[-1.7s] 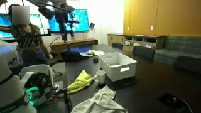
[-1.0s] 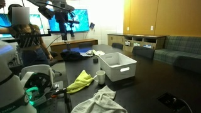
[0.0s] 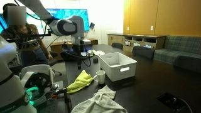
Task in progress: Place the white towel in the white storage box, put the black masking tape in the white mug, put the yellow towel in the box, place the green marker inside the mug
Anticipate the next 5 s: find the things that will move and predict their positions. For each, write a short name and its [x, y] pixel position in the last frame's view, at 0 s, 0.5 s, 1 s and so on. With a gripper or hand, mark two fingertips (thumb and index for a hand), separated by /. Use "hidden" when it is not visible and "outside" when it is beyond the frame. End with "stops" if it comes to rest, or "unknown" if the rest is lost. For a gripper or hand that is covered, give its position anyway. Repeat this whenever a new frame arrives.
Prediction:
hand on the right: [50, 59]/[51, 60] [49, 59]/[51, 60] [48, 58]/[50, 60] [47, 59]/[49, 60] [40, 62]/[42, 63] [39, 62]/[41, 63] [39, 62]/[41, 63] [40, 62]/[42, 63] [39, 62]/[41, 64] stops
gripper: [80, 69]/[79, 65] [80, 80]/[80, 75] [82, 88]/[83, 81] [85, 96]/[86, 88] [90, 106]/[89, 97] [99, 106]/[94, 99] [97, 110]/[91, 102] outside/[90, 107] outside/[92, 108] [96, 111]/[95, 110] [94, 106]/[94, 105]

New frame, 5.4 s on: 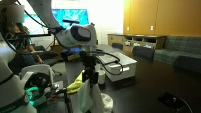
white towel: [94, 99] [91, 73] [87, 52] [87, 39] [93, 33] [99, 33] [101, 34] [105, 36] [109, 37] [112, 42] [111, 48]
black masking tape roll: hidden [96, 106] [95, 86] stops
hand on the left: outside outside [24, 1]/[25, 0] [33, 2]/[35, 2] [39, 6]/[42, 7] [43, 11]/[46, 12] [46, 15]/[49, 16] [51, 19]/[53, 20] [55, 23]/[58, 24] [51, 26]/[53, 27] [45, 29]/[48, 29]
hand on the right: [41, 63]/[43, 64] [41, 62]/[43, 64] [42, 62]/[44, 64] [42, 62]/[44, 64] [42, 62]/[44, 63] [42, 61]/[44, 63] [42, 61]/[44, 63] [42, 60]/[44, 62] [44, 60]/[45, 61] stops
gripper: [91, 91]/[90, 91] [87, 56]/[87, 56] [84, 33]/[84, 34] [84, 20]/[84, 21] [92, 16]/[92, 16] [99, 17]/[99, 18] [101, 22]/[101, 22] [104, 25]/[104, 25] [109, 26]/[109, 26] [112, 32]/[112, 32] [110, 37]/[110, 37]

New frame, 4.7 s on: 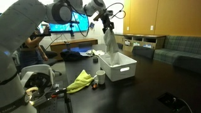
white towel: [111, 45] [110, 50] [113, 56] [115, 65] [115, 68] stops
hand on the left: [47, 26]/[50, 27] [43, 30]/[46, 31] [44, 36]/[46, 38] outside outside outside outside outside outside outside [12, 30]/[14, 32]
hand on the right: [45, 60]/[47, 61] [44, 59]/[46, 61] [43, 59]/[45, 61] [44, 60]/[46, 61] [45, 60]/[47, 61] [44, 61]/[46, 62] [42, 61]/[45, 63] [41, 62]/[43, 63] stops
gripper: [111, 34]/[111, 35] [109, 40]/[109, 40] [113, 45]/[112, 45] [116, 47]/[115, 47] [113, 47]/[109, 47] [108, 52]/[104, 52] [104, 64]/[100, 62] [98, 78]/[94, 74] [93, 91]/[89, 85] [98, 88]/[92, 83] [94, 81]/[87, 77]

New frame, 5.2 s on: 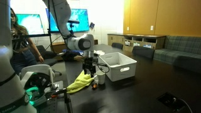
hand on the right: [41, 61]/[43, 62] [41, 59]/[44, 61] [36, 61]/[38, 63] [33, 62]/[35, 64] [32, 63]/[34, 64] [32, 63]/[34, 64] stops
gripper: [92, 77]/[86, 75] [90, 74]/[85, 71] [89, 76]/[85, 74] [89, 78]/[85, 77] [92, 79]/[88, 79] [95, 81]/[91, 81] [97, 84]/[92, 84] [98, 84]/[94, 85] [99, 85]/[95, 86] [98, 87]/[96, 88] [97, 90]/[96, 90]

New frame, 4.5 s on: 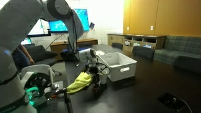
black masking tape roll: [95, 88] [95, 88] [95, 88] [93, 92] [94, 94] stops
gripper: [98, 87]/[96, 88] [97, 90]/[96, 90] [97, 90]/[96, 90] [93, 88]/[93, 89] [88, 81]/[88, 82] [90, 83]/[89, 83] [91, 92]/[91, 89] [95, 93]/[94, 88] [96, 92]/[94, 86] [94, 92]/[92, 86] [92, 94]/[90, 88]

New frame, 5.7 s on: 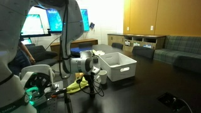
black masking tape roll: [92, 94] [92, 94] [91, 93] [91, 85] [92, 77] [94, 72] [97, 67] [99, 63] [100, 65] [101, 68] [101, 69]
hand on the right: [32, 62]/[34, 63] [32, 62]/[34, 64] [32, 62]/[34, 64] [33, 62]/[35, 64] [34, 61]/[36, 63] [35, 61]/[36, 62] [35, 60]/[37, 62] stops
gripper: [92, 93]/[91, 90] [91, 92]/[91, 91] [91, 92]/[90, 91] [90, 87]/[90, 86] [91, 77]/[90, 76] [92, 69]/[92, 69] [96, 64]/[96, 63] [99, 63]/[98, 62] [98, 67]/[98, 67] [99, 68]/[99, 67] [101, 68]/[101, 68]

